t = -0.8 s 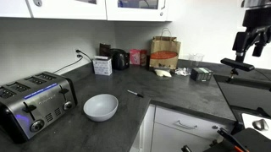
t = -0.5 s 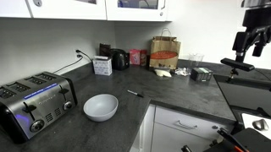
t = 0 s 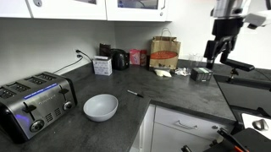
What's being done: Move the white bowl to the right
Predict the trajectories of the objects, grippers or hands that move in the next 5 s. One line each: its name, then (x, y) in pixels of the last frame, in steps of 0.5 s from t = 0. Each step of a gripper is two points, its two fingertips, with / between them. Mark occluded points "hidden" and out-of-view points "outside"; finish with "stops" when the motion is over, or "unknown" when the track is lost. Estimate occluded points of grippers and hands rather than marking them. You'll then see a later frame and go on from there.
white bowl: (101, 108) (101, 108) (101, 108) (101, 108) (100, 107) (115, 86) (134, 75) (154, 78) (162, 83) (161, 87) (160, 87)
gripper: (221, 62)/(209, 68) (164, 83)/(149, 88) (138, 98)/(122, 100) (122, 107)/(108, 106) (117, 106)/(112, 106) (124, 85)/(124, 85) (147, 74)/(146, 74) (170, 78)/(169, 78) (175, 84)/(175, 84) (179, 85)/(172, 83) (181, 79)/(167, 80)

